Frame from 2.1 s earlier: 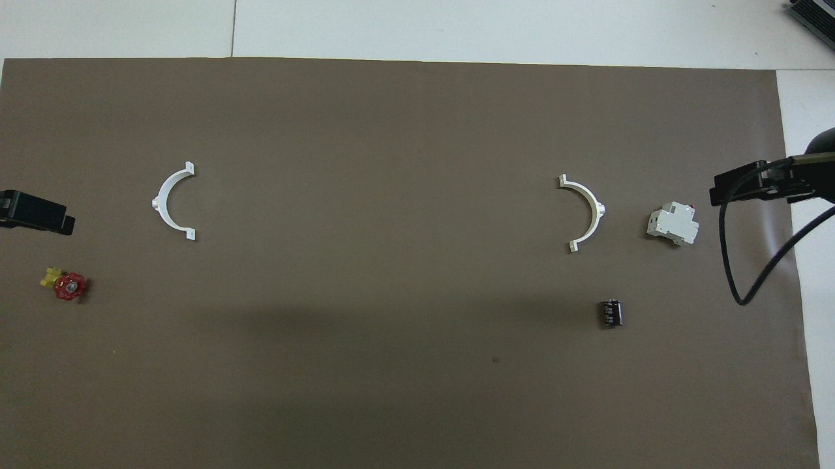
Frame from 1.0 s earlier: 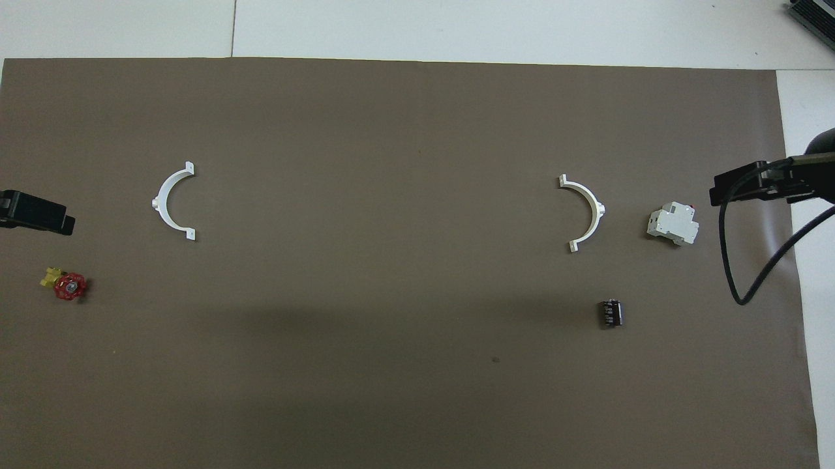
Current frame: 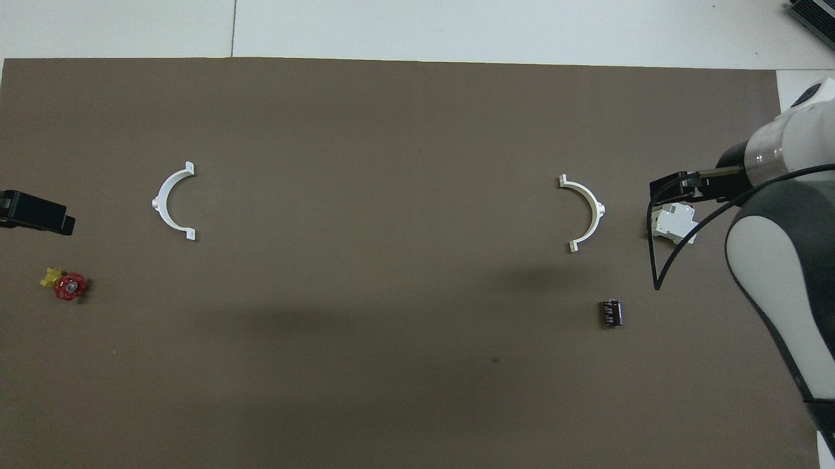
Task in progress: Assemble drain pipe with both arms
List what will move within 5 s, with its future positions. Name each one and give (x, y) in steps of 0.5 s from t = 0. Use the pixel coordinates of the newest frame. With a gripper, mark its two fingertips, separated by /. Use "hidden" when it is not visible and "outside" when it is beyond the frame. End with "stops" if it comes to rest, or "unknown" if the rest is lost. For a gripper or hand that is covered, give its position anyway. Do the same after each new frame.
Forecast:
white half-ring pipe clamp: (582, 212) (582, 212) (582, 212) (582, 212) (582, 212) (582, 212) (582, 212) (582, 216) (561, 215) (510, 220) (457, 221)
robot's right gripper: (717, 194)/(656, 198) (671, 206)/(620, 205) (634, 208)/(595, 206) (618, 213)/(584, 209) (614, 221)/(582, 217) (609, 225)/(584, 220) (602, 224)/(590, 222) (598, 223)/(594, 222) (578, 224)/(575, 223) (523, 234)/(520, 233) (472, 232)/(469, 230)

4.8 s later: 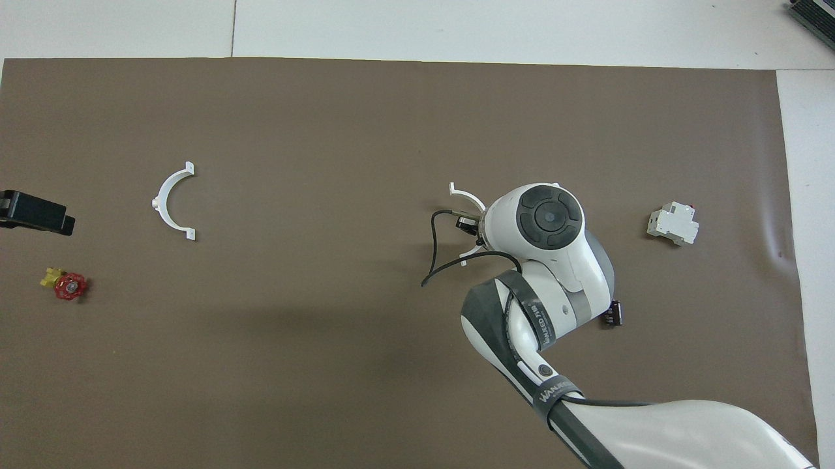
white half-ring pipe clamp: (474, 223) (426, 218) (408, 221) (390, 228) stops
white half-ring pipe clamp: (174, 201) (174, 201) (174, 201) (174, 201) (174, 201) (174, 201) (174, 201) (174, 201) (174, 201) (197, 196) (246, 197)
robot's left gripper: (58, 223)/outside (64, 224)/outside (64, 207)/outside (80, 183)/(9, 177) (124, 176)/(67, 173) (162, 194)/(117, 192) (176, 203)/(140, 205) (176, 201)/(144, 202) (166, 201)/(144, 202) (165, 191)/(154, 191) (232, 198)/(222, 199)
robot's right gripper: (485, 234)/(482, 233) (438, 231)/(434, 230) (421, 234)/(417, 232) (400, 244)/(397, 242) (402, 237)/(398, 236) (402, 237)/(398, 236) (402, 239)/(394, 236) (417, 242)/(384, 226) (458, 212)/(419, 196) (563, 192)/(514, 181) (670, 184)/(611, 179)

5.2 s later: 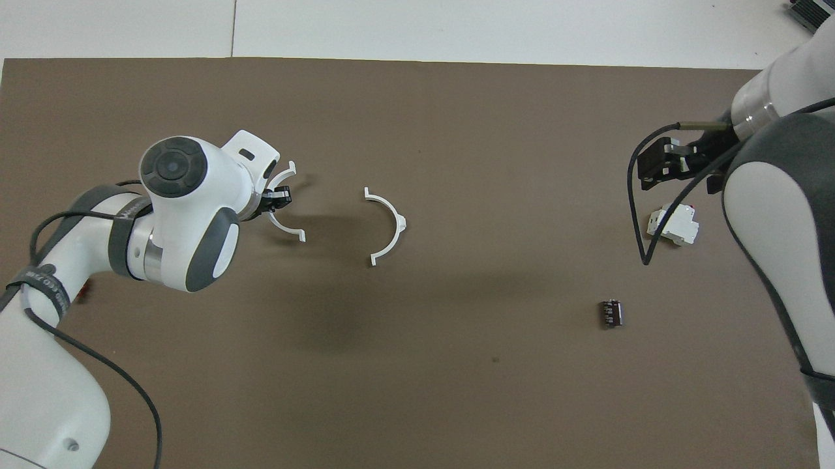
white half-ring pipe clamp: (283, 202) (326, 217) (348, 223) (350, 223) stops
robot's left gripper: (268, 205)/(258, 207) (310, 217)/(300, 219) (333, 225)/(323, 226) (334, 225)/(324, 227) (339, 228)/(329, 229) (340, 228)/(330, 230) (356, 222)/(315, 228) (293, 189)/(241, 196) (218, 208)/(160, 207) (119, 210)/(53, 207) (54, 208)/outside
robot's right gripper: (711, 186)/(649, 183) (753, 196)/(689, 199) (761, 226)/(698, 228) (762, 226)/(700, 227) (780, 214)/(716, 217) (787, 213)/(718, 217) (788, 212)/(718, 217) (788, 212)/(719, 217) (785, 207)/(715, 211) (771, 206)/(702, 212) (772, 206)/(702, 212)

